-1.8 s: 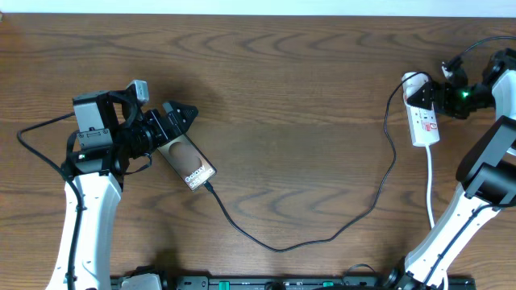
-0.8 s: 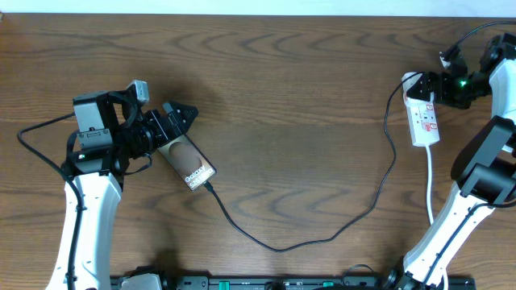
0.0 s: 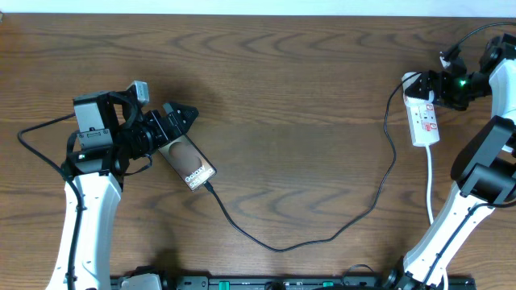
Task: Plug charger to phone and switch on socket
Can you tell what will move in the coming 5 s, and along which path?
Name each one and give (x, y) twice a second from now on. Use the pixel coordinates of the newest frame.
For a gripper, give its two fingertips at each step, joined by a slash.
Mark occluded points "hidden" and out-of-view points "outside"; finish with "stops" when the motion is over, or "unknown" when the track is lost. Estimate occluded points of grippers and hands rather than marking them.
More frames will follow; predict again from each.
robot's right gripper: (407, 92)/(433, 100) (403, 95)/(429, 103) (403, 95)/(429, 105) (403, 97)/(429, 106) (402, 94)/(427, 104) (407, 99)/(436, 113) (409, 102)/(439, 117) (407, 96)/(435, 108) (401, 95)/(429, 104) stops

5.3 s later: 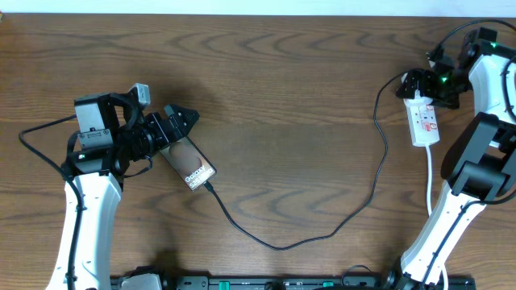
robot's right gripper: (398, 94)/(428, 102) (401, 90)/(432, 98) (399, 94)/(429, 103) (397, 94)/(428, 105) (397, 93)/(427, 104) (397, 92)/(427, 104) (397, 92)/(427, 105) (399, 90)/(429, 104) (409, 85)/(440, 99) (426, 106)/(464, 119) (457, 75)/(504, 90)

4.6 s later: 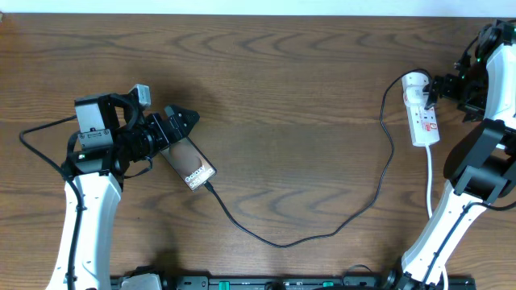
robot's left gripper: (173, 130)/(197, 115) (171, 128)/(196, 114) (171, 128)/(195, 114) (171, 128)/(195, 114) (170, 129)/(195, 114) (148, 149)/(183, 136) (137, 148)/(181, 153) (135, 162)/(179, 167) (121, 168)/(164, 164) stops
robot's right gripper: (428, 107)/(464, 120) (461, 65)/(513, 81) (456, 60)/(513, 75) stops

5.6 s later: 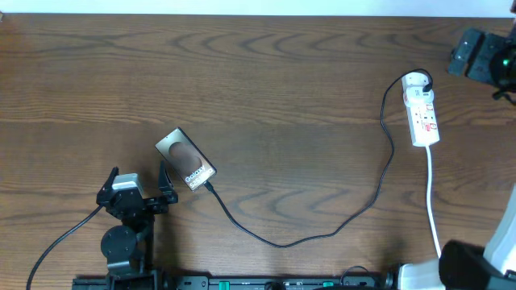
robot's right gripper: (452, 50)/(506, 66) (396, 80)/(440, 88) (385, 135)/(427, 139) (386, 159)/(428, 166) (392, 161)/(437, 169) stops

